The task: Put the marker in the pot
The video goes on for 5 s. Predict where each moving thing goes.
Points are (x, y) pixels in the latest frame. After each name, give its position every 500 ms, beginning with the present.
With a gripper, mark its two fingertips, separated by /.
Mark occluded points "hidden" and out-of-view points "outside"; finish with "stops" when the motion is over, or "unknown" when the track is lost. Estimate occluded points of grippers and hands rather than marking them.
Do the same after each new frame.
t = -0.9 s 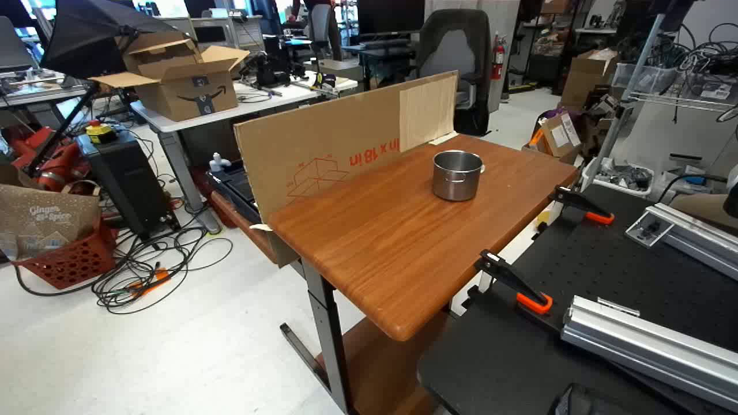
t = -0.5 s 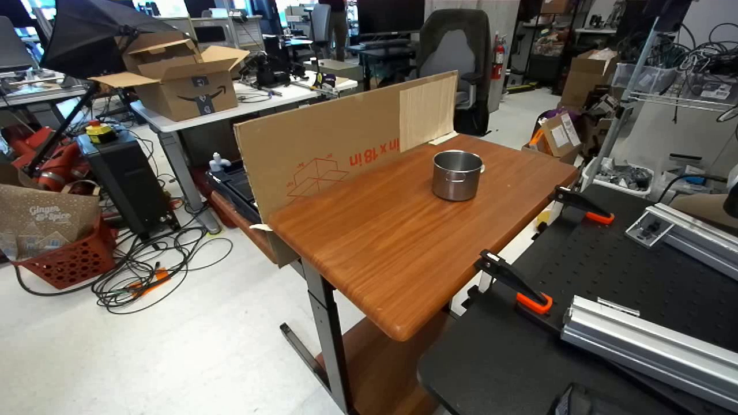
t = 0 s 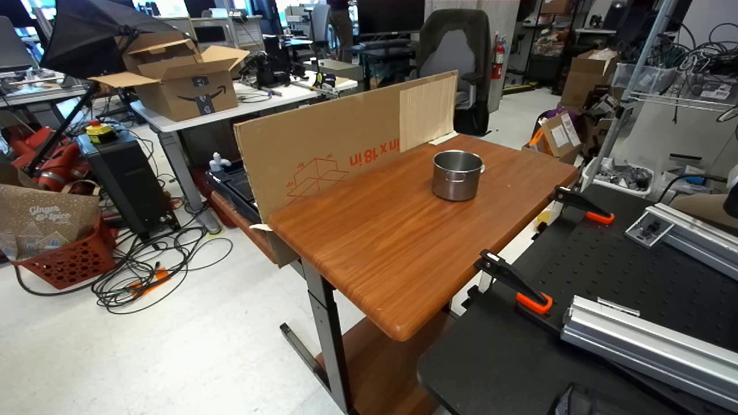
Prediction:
gripper: (626, 39)/(612, 30) (560, 41)/(535, 38) (516, 64)/(490, 65) (482, 112)/(457, 118) (469, 131)/(444, 140) (459, 157)/(434, 167) (452, 155)/(431, 163) (445, 158)/(438, 161) (444, 156)/(438, 159) (443, 127)/(438, 129) (454, 107)/(448, 109)

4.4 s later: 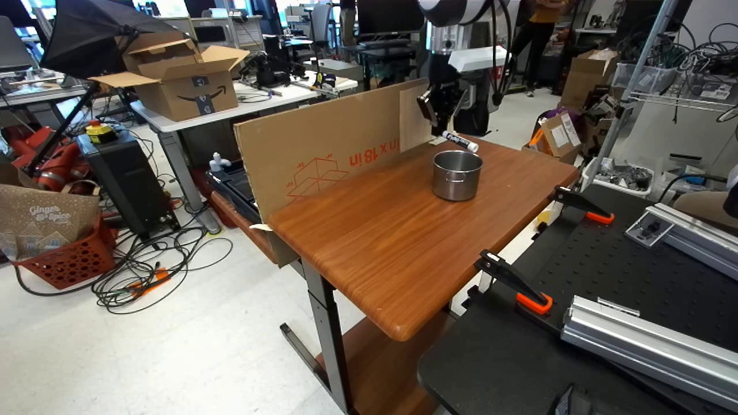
white marker with black cap: (457, 139) (459, 129) (462, 118) (462, 110) (457, 115) (449, 128) (448, 142) (452, 153) (453, 163) stops
gripper: (442, 135)/(436, 137) (453, 110)/(447, 111) (451, 94)/(444, 95) (452, 91)/(445, 93) (450, 89)/(443, 90) (435, 108)/(428, 110) (432, 125)/(425, 127) (438, 136)/(431, 139) (443, 143)/(432, 149) (453, 136)/(425, 150) (452, 117)/(419, 130)

